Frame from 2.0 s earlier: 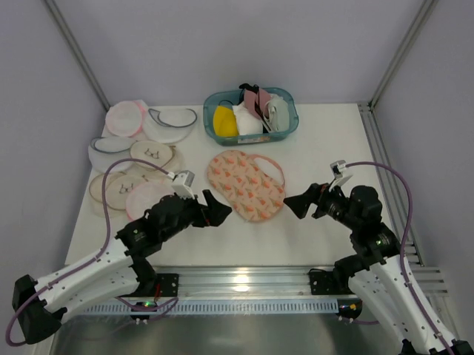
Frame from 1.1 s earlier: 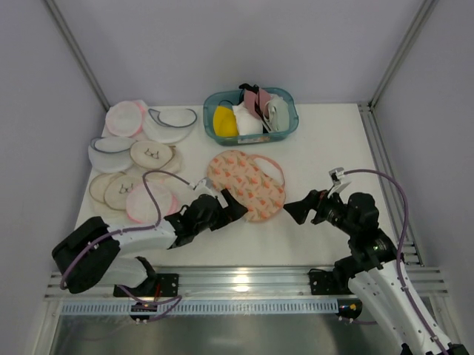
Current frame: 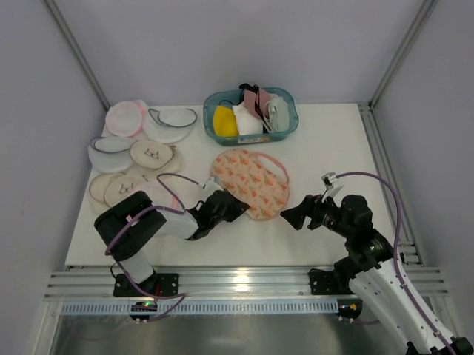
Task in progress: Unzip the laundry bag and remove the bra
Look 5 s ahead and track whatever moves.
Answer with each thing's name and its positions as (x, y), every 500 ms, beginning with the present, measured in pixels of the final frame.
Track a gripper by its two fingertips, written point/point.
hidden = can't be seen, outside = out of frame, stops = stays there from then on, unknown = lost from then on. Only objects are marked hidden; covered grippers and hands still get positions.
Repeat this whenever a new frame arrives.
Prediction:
peach patterned laundry bag: (251, 184) (257, 179) (259, 178) (259, 177) (259, 177) (259, 179) (259, 181) (262, 186) (258, 185) (251, 184) (249, 187)
robot's left gripper: (248, 205)/(248, 205) (257, 191)/(258, 191) (261, 187)/(261, 187) (263, 187)/(263, 186) (263, 188)/(263, 188) (259, 192)/(259, 192) (253, 195)/(253, 195) (235, 196)/(249, 187) (230, 211)/(246, 200) (230, 226)/(244, 211) (234, 216)/(238, 210)
robot's right gripper: (281, 213)/(296, 208) (271, 217)/(286, 212) (265, 209)/(281, 206) (262, 200)/(273, 198) (267, 197)/(267, 197) (277, 205)/(278, 205) (288, 213)/(288, 213) (292, 216)/(293, 216) (273, 220)/(273, 220) (247, 226)/(247, 226) (242, 226)/(242, 226)

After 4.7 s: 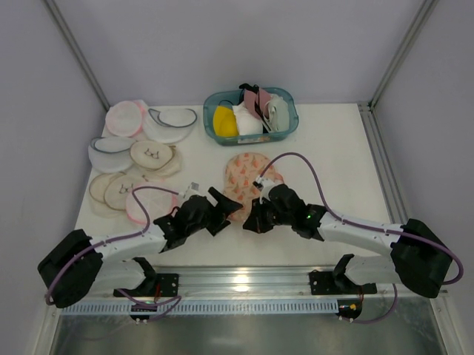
peach patterned laundry bag: (250, 187) (248, 187) (245, 187) (255, 188) (257, 190) (251, 196) (249, 202) (245, 200) (236, 196) (238, 195) (243, 194)
robot's left gripper: (229, 221)/(241, 205) (235, 210)/(235, 210) (222, 207)/(222, 206) (227, 205)/(230, 204) (219, 204)/(234, 193) (211, 223)/(223, 207) (218, 219)/(229, 202) (223, 202)/(223, 202) (213, 200)/(213, 200) (221, 192)/(223, 189) (211, 192)/(224, 176)
robot's right gripper: (244, 226)/(244, 226) (243, 227)/(243, 227) (255, 225)/(255, 225) (270, 220)/(270, 220) (273, 215)/(273, 215) (240, 220)/(240, 220) (231, 224)/(231, 224) (240, 225)/(240, 225) (269, 220)/(270, 220) (284, 215)/(284, 214) (284, 217)/(284, 217)

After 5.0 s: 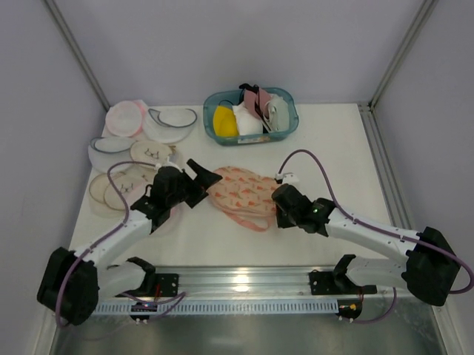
peach patterned laundry bag: (244, 194) (237, 197) (241, 199) (246, 199) (243, 189) (244, 186) (247, 186) (243, 190) (242, 186) (242, 184) (245, 187)
robot's left gripper: (208, 193)/(221, 177) (211, 219)/(223, 202) (232, 210)/(239, 200) (232, 200)/(232, 200) (229, 193)/(230, 193) (230, 190)/(241, 179) (214, 202)/(228, 188) (217, 221)/(230, 205) (217, 224)/(231, 207) (217, 225)/(229, 207) (227, 209)/(230, 204)
robot's right gripper: (279, 218)/(279, 218) (239, 231)/(239, 231) (231, 233)/(231, 233) (238, 230)/(238, 230) (261, 233)/(261, 233) (282, 218)/(282, 218) (268, 224)/(268, 224) (233, 231)/(233, 231) (237, 222)/(237, 222) (234, 218)/(235, 218) (232, 222)/(232, 222)

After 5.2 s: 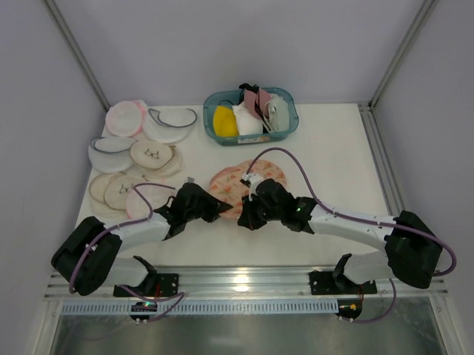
peach patterned laundry bag: (247, 189) (253, 187) (261, 190) (261, 190) (261, 190) (262, 190) (263, 190) (264, 190) (267, 190) (275, 189) (286, 190)
robot's left gripper: (230, 206)/(230, 206) (229, 213)/(239, 195) (227, 211)/(238, 193) (217, 214)/(230, 198) (201, 217)/(213, 203) (193, 222)/(205, 208) (193, 222)/(206, 208) (193, 221)/(204, 207) (191, 223)/(203, 209) (198, 223)/(211, 208) (207, 220)/(221, 205)
robot's right gripper: (239, 222)/(239, 222) (260, 222)/(260, 222) (285, 215)/(295, 213) (265, 207)/(290, 200) (225, 199)/(246, 191) (238, 195)/(240, 195) (233, 195)/(244, 191) (239, 197)/(243, 195) (246, 195)/(246, 195) (275, 179)/(275, 179) (335, 175)/(354, 182)

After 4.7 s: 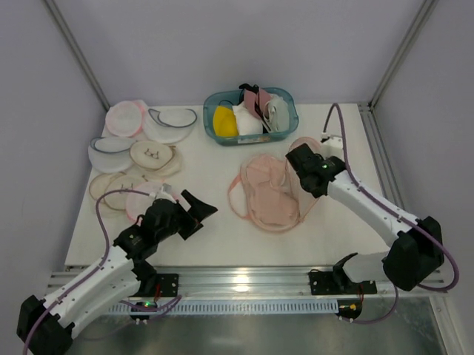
peach patterned laundry bag: (280, 186) (292, 192) (289, 192) (280, 191) stops
light pink bra: (270, 192) (271, 192) (265, 189) (255, 188) (251, 187) (251, 185) (251, 188) (247, 162) (240, 122) (234, 119) (229, 119)
robot's left gripper: (202, 224)/(216, 209) (212, 219)/(226, 205) (212, 215)/(224, 202) (210, 217)/(223, 204) (210, 219)/(223, 206) (209, 219)/(222, 206) (207, 220)/(220, 207) (206, 221)/(219, 207) (205, 220)/(217, 207) (201, 225)/(213, 212) (199, 227)/(210, 214)
robot's right gripper: (329, 180)/(330, 180) (315, 174)/(336, 179) (269, 190)/(283, 192) (258, 188)/(265, 189) (253, 184)/(258, 185) (251, 185)/(258, 185) (254, 186)/(255, 186) (252, 151)/(252, 151) (236, 96)/(236, 96) (231, 105)/(231, 105) (233, 104)/(253, 102)

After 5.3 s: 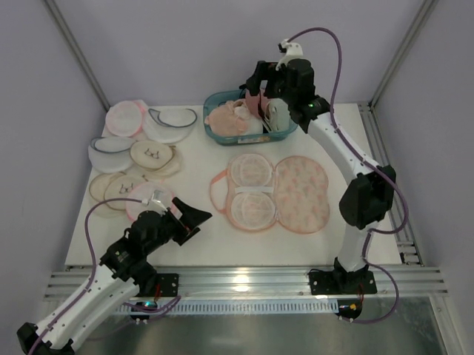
peach patterned laundry bag: (277, 193) (277, 193) (277, 193) (277, 193) (277, 193) (276, 193) (276, 192) (275, 189) (271, 187) (258, 190) (258, 190)
robot's right gripper: (247, 83)/(270, 82) (297, 185)/(317, 192) (318, 201)/(333, 209) (325, 204)/(325, 204) (326, 198)/(337, 205) (326, 202)/(334, 207) (323, 197)/(327, 200) (329, 193)/(329, 193) (286, 165)/(286, 165) (235, 194)/(248, 187) (263, 174)/(285, 174)

